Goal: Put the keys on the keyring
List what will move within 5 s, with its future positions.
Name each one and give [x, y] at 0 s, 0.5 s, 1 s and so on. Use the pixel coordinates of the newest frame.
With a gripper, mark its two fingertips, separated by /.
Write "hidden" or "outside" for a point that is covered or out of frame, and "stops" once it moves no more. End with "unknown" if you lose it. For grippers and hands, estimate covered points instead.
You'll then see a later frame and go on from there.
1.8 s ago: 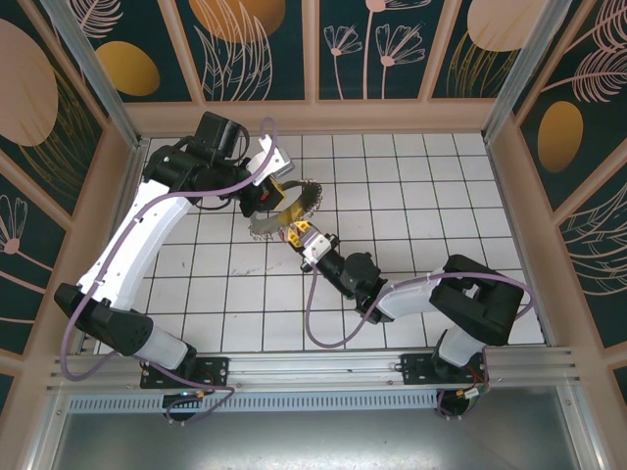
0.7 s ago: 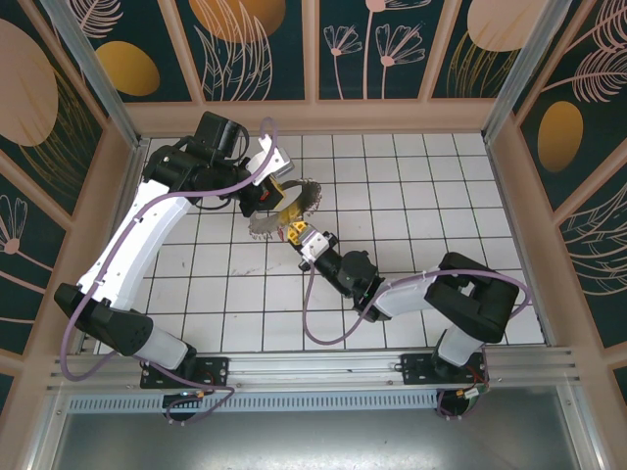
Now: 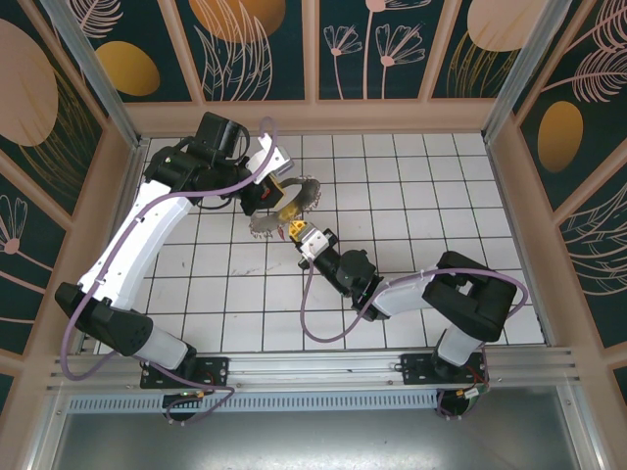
metal disc with keyrings: [285, 207] [289, 207] [295, 216] [309, 234] [311, 242] [306, 252] [307, 254] [307, 257] stops
key with red tag: [281, 233] [291, 244] [306, 251] [312, 251] [315, 254] [315, 259] [318, 257] [314, 260] [313, 262] [313, 268] [314, 268]
robot's left gripper: [283, 195]/[284, 196] [282, 189]/[286, 192] [283, 205]/[289, 207] [274, 214]/[285, 218] [268, 198]/[279, 203] [261, 170]/[272, 177] [258, 175]/[270, 186] [292, 220]/[294, 231] [304, 240]/[305, 251] [306, 237]/[306, 247] [306, 248]/[306, 258]
robot's right gripper: [293, 223]/[293, 223] [302, 229]/[303, 228] [313, 233]/[313, 233] [318, 231]/[318, 231] [319, 238]/[320, 238] [314, 246]/[314, 246] [319, 245]/[319, 244] [317, 247]/[317, 247] [311, 247]/[312, 247] [313, 253]/[313, 253] [314, 255]/[314, 255]

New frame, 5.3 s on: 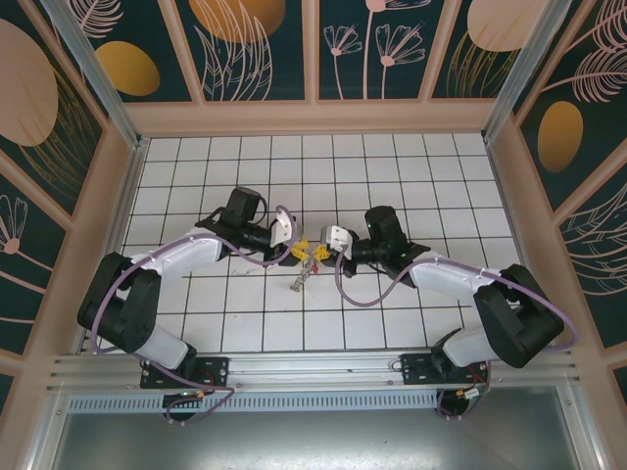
key with red tag: [315, 268] [316, 270] [317, 268] [317, 269] [316, 269] [317, 265] [320, 259] stops
robot's left gripper: [308, 248]/[308, 257] [311, 251]/[311, 257] [311, 254]/[311, 255] [310, 252]/[310, 252] [311, 250]/[311, 255] [312, 252]/[311, 255] [312, 251]/[312, 252] [312, 244]/[312, 245] stops
robot's right gripper: [315, 255]/[315, 254] [315, 255]/[315, 254] [316, 255]/[316, 254] [315, 252]/[315, 252] [314, 253]/[314, 253] [315, 253]/[315, 252] [316, 253]/[317, 248] [367, 216]/[374, 213] [459, 251]/[464, 258] [445, 265]/[451, 271] [435, 265]/[442, 271]

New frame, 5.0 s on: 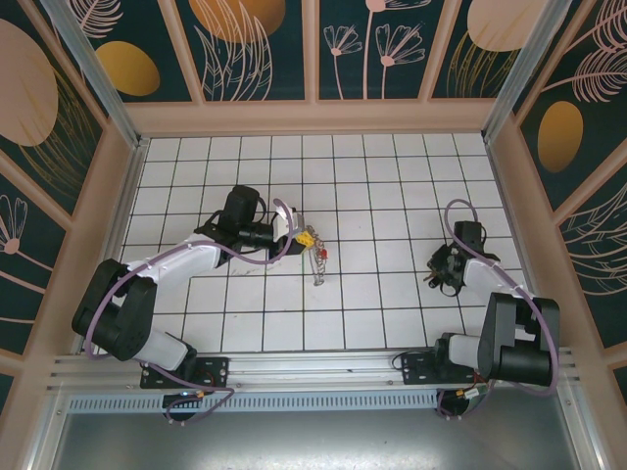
key with black tag: [432, 281] [428, 284] [426, 286] [413, 287] [411, 287] [411, 288] [411, 288] [411, 288] [402, 273] [391, 260] [375, 255]
robot's right gripper: [435, 265]/[442, 271] [429, 268]/[438, 276] [427, 272]/[436, 281] [415, 272]/[423, 280] [413, 276]/[419, 280] [414, 278]/[419, 281] [416, 278]/[419, 280] [416, 278]/[419, 281] [417, 279]/[417, 279] [389, 243]/[390, 243] [361, 247]/[361, 247]

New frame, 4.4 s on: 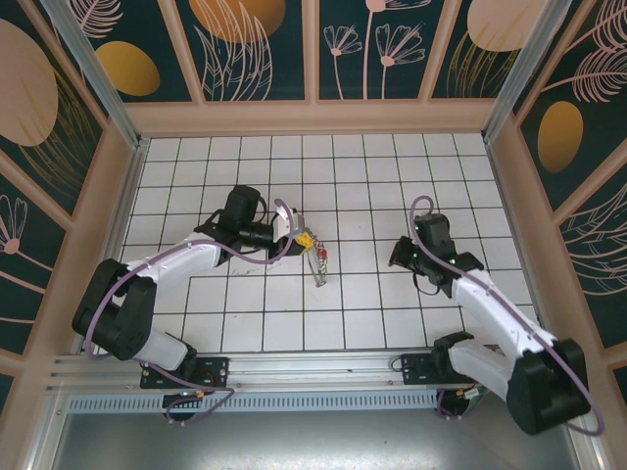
key with black tag: [394, 261] [378, 256] [362, 250] [357, 247] [359, 246] stops
robot's right gripper: [398, 251]/[398, 251] [364, 246]/[364, 246] [364, 242]/[364, 242] [361, 235]/[361, 235] [359, 235]/[362, 235] [361, 236]/[362, 236] [363, 235]/[365, 235] [361, 235]/[364, 235] [362, 235]/[364, 235] [362, 235]/[364, 235] [362, 230]/[363, 230]

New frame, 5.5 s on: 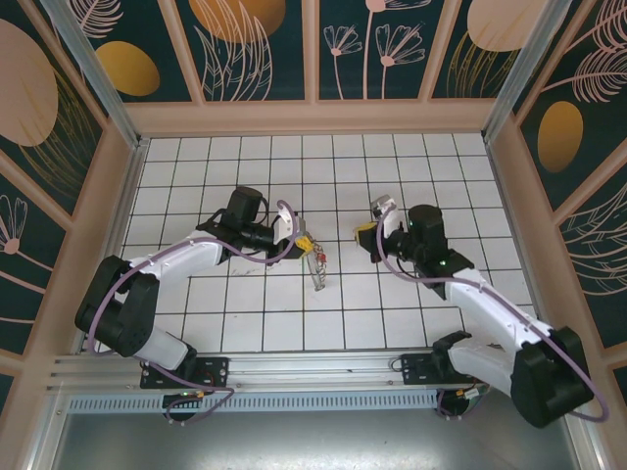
key with black tag: [361, 242] [347, 249] [347, 250] [343, 254] [333, 255] [326, 253] stops
robot's right gripper: [356, 230]/[357, 230] [346, 239]/[346, 239] [344, 239]/[345, 239] [340, 245]/[340, 245] [334, 240]/[334, 240] [320, 243]/[320, 243] [324, 247]/[324, 247] [322, 245]/[323, 245] [325, 240]/[326, 240] [319, 246]/[319, 245] [316, 243]/[316, 242]

